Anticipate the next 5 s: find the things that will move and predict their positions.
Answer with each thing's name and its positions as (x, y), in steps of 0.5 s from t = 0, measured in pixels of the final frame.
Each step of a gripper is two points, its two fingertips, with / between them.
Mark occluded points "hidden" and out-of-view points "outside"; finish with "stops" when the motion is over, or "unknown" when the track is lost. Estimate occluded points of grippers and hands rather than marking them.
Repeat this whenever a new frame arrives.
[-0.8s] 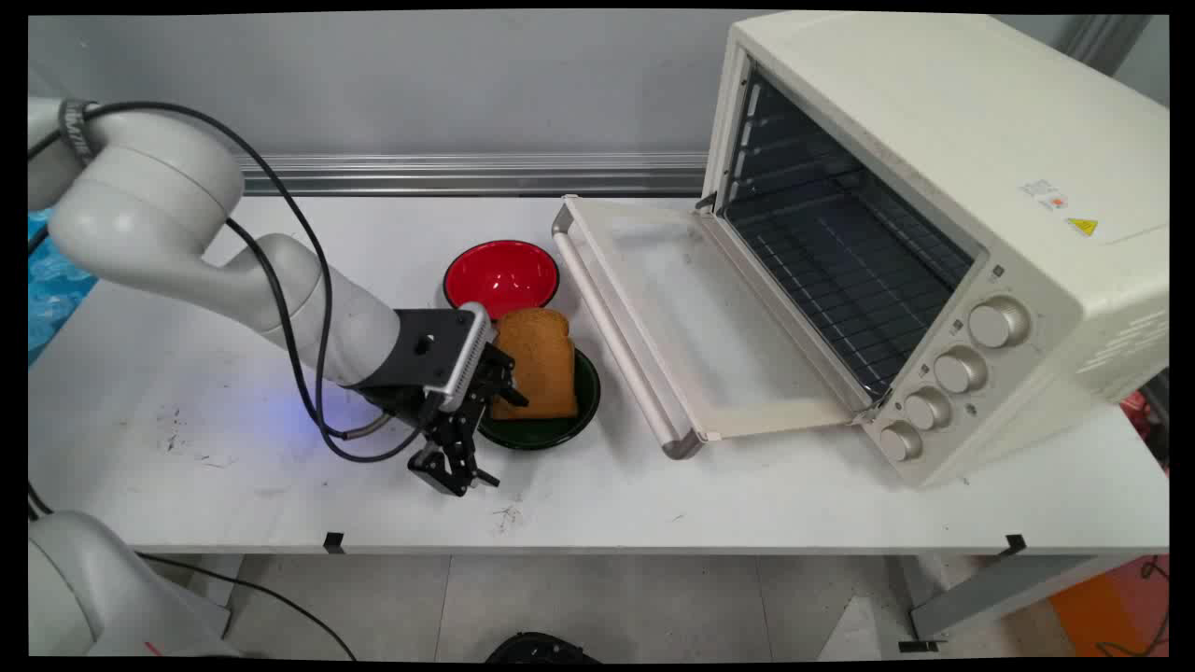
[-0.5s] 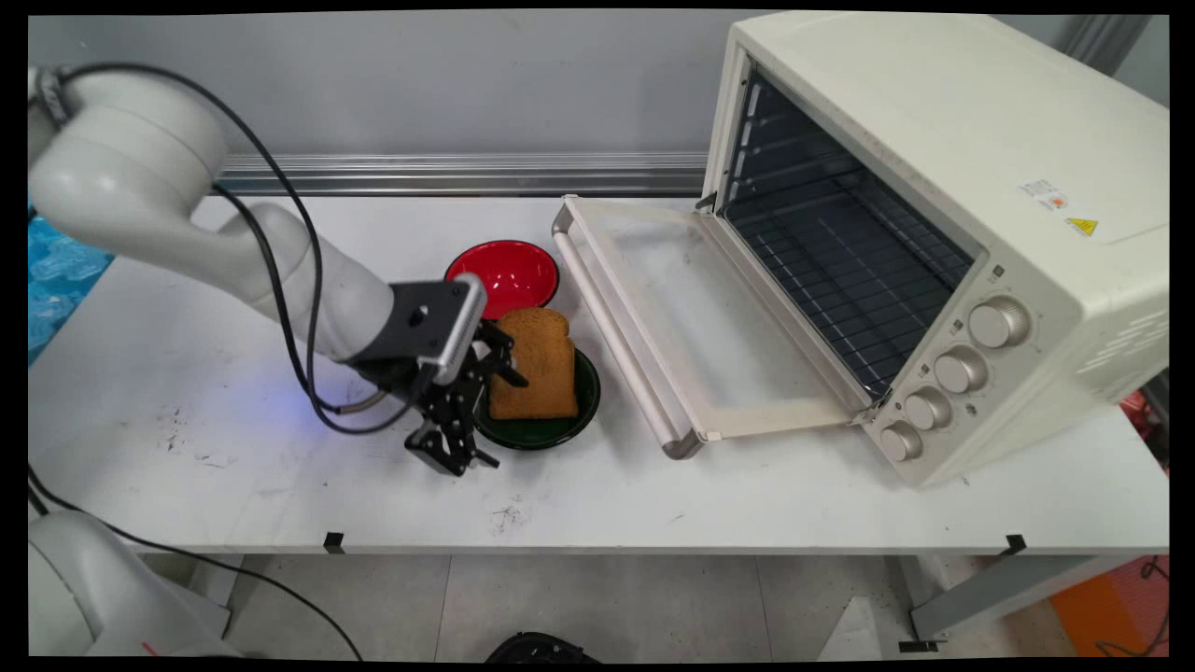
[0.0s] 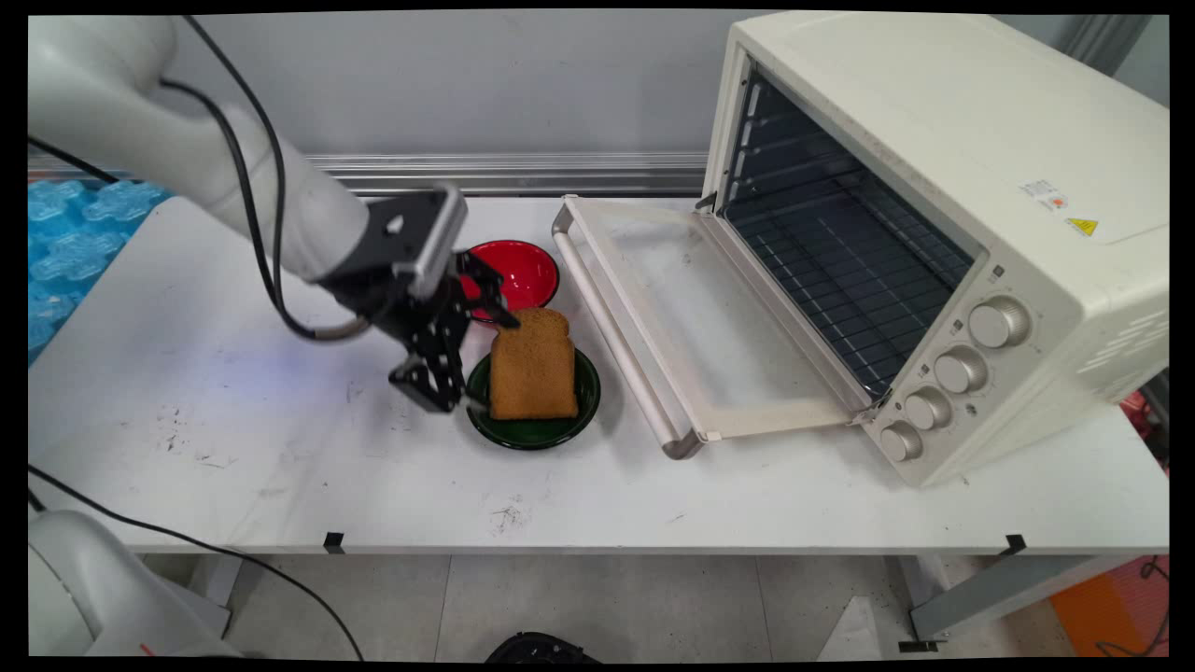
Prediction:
black robot gripper: (517, 325)/(484, 409) (496, 278)/(475, 354) (482, 238)/(472, 301) (512, 247)/(508, 270) (539, 260)/(533, 267) (549, 272)/(543, 279) (556, 283)/(550, 290) (566, 287)/(560, 292) (574, 289)/(569, 295) (582, 288)/(577, 294) (591, 278)/(586, 283)

